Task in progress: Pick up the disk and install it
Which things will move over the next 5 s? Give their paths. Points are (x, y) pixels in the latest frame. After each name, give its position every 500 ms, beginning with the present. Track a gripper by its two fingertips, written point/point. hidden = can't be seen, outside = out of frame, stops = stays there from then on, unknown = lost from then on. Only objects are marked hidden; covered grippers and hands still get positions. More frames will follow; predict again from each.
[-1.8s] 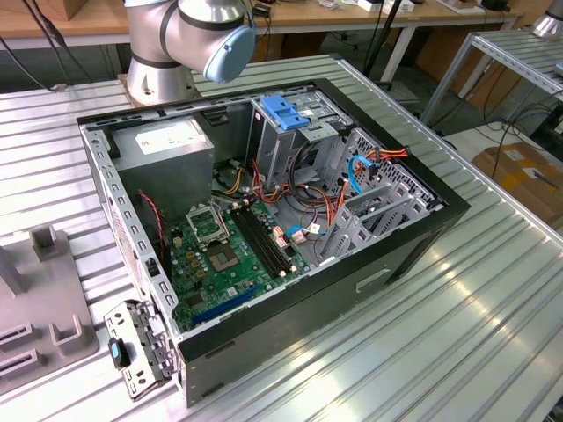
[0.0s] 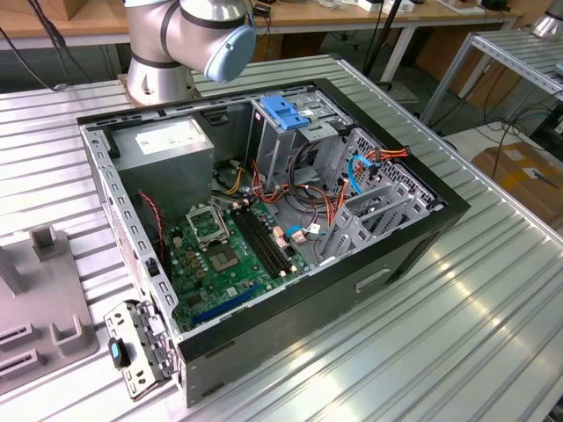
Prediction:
hard disk in blue caddy: hidden hidden hidden hidden hidden (5, 130) (11, 104) (18, 89) (33, 79) (40, 76) (47, 74)
gripper: outside outside outside outside outside outside outside outside (9, 34)/(13, 48) (18, 31)/(22, 45) (19, 29)/(24, 43)

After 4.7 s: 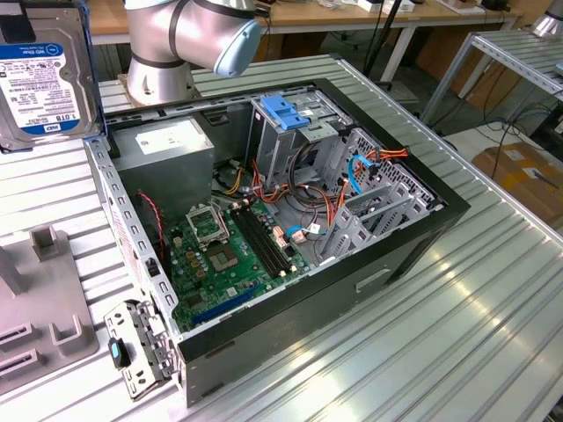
hard disk in blue caddy: (40, 75) (51, 73) (63, 72) (78, 69) (92, 68) (105, 67) (118, 66) (127, 65) (134, 64) (142, 64) (147, 63)
gripper: (18, 29)/(22, 43) (24, 29)/(29, 43) (48, 27)/(53, 41) (73, 26)/(79, 39) (93, 24)/(100, 37) (107, 23)/(115, 36) (116, 23)/(123, 35) (116, 23)/(123, 35) (119, 23)/(126, 35) (133, 22)/(141, 34) (147, 21)/(155, 33)

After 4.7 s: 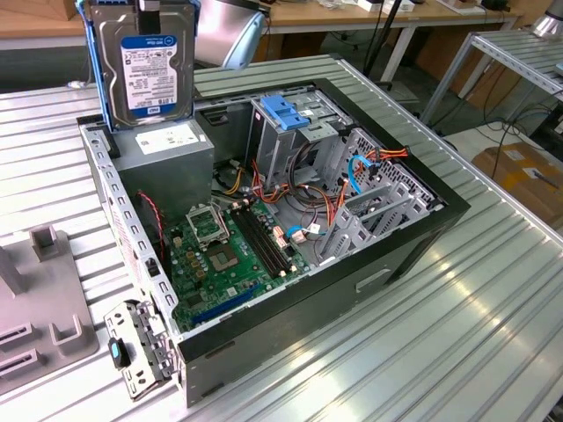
hard disk in blue caddy: (145, 63) (149, 62) (152, 62) (157, 61) (170, 60) (186, 59) (194, 58) (199, 57) (201, 57) (204, 56) (207, 56)
gripper: (139, 21)/(147, 33) (149, 21)/(158, 33) (150, 21)/(158, 32) (151, 21)/(159, 32) (165, 20)/(174, 31) (183, 19)/(191, 30) (195, 18)/(204, 29) (195, 18)/(204, 29) (196, 18)/(205, 29) (197, 18)/(206, 29) (205, 18)/(214, 28)

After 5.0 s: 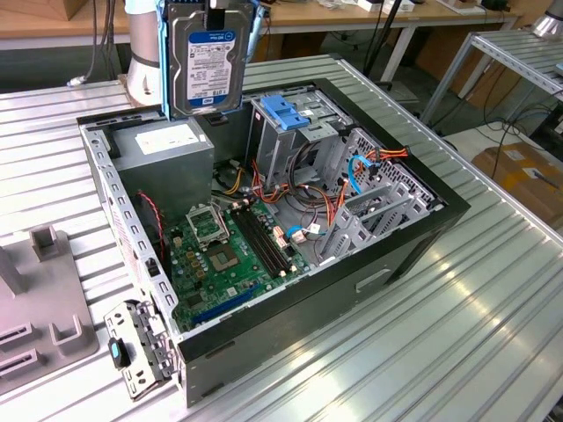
hard disk in blue caddy: (207, 56) (209, 56) (210, 55) (211, 55) (214, 55) (224, 55) (239, 53) (253, 52) (265, 51) (274, 50) (282, 49)
gripper: (205, 18)/(214, 28) (208, 17)/(217, 28) (208, 17)/(217, 28) (208, 17)/(218, 28) (212, 17)/(221, 28) (222, 17)/(231, 27) (235, 16)/(244, 26) (253, 15)/(263, 25) (269, 14)/(279, 24) (284, 13)/(295, 23) (289, 13)/(299, 22)

